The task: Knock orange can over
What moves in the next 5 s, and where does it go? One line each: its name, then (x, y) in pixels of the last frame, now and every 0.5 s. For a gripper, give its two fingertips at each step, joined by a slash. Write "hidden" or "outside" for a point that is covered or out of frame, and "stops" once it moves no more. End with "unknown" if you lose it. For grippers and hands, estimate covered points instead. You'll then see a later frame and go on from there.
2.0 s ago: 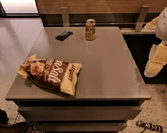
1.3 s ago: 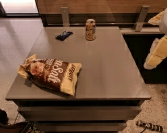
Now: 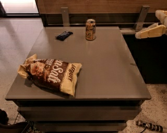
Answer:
robot gripper: (136, 36)/(157, 12) (134, 34)/(154, 11) (131, 32)/(151, 11) (124, 29)/(144, 10) (111, 30)/(127, 14) (100, 32)/(114, 19) (92, 35)/(105, 23) (88, 36)/(101, 24) (86, 36)/(97, 25) (85, 34)/(93, 26) (84, 33)/(89, 27)

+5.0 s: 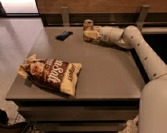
orange can: (88, 30) (88, 29) (91, 26) (93, 25) (94, 27) (95, 29) (96, 31) (94, 34) (91, 38) (89, 40) (89, 40)
robot gripper: (84, 33)/(89, 27) (84, 32)/(89, 26) (87, 29)/(91, 23) (89, 28)/(92, 23) (90, 31)/(93, 25) (91, 33)/(94, 28) (92, 36)/(95, 30) (91, 39)/(94, 34) (88, 43)/(91, 37) (87, 45)/(89, 39) (86, 45)/(89, 39)

